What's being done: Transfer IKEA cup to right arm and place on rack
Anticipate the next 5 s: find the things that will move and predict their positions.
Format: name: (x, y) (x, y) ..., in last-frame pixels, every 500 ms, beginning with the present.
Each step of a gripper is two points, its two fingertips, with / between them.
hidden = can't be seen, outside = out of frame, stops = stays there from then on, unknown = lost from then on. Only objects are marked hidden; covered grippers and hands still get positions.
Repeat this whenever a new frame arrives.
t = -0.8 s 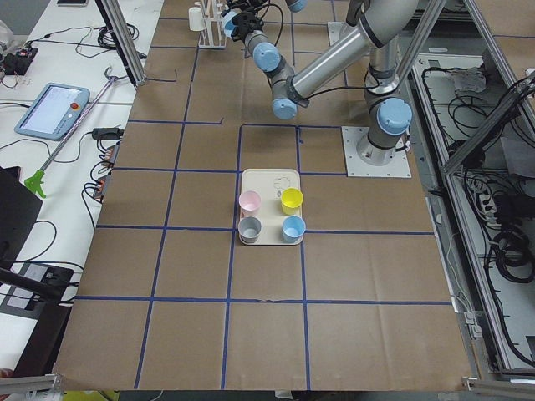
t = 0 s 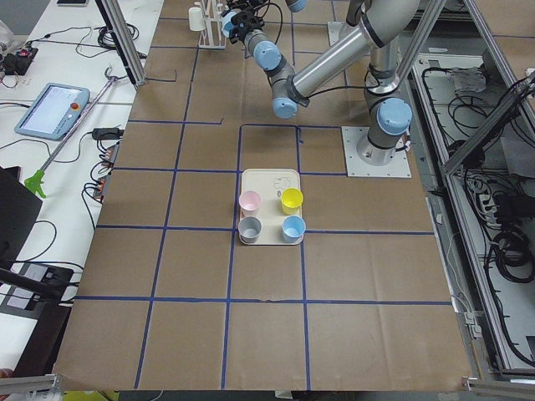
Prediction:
light blue cup: (230, 23) (229, 22) (227, 18) (221, 10) hidden hidden hidden hidden hidden hidden hidden
robot's left gripper: (235, 25)/(245, 19) (228, 29)/(247, 16) (218, 39)/(237, 25) (198, 55)/(213, 36) (188, 76)/(196, 55) (217, 81)/(218, 62) (242, 72)/(241, 55) (250, 70)/(249, 53) stops
robot's right gripper: (223, 17)/(232, 30) (223, 17)/(232, 30) (217, 10)/(226, 23) outside/(216, 4) outside outside outside outside outside outside outside

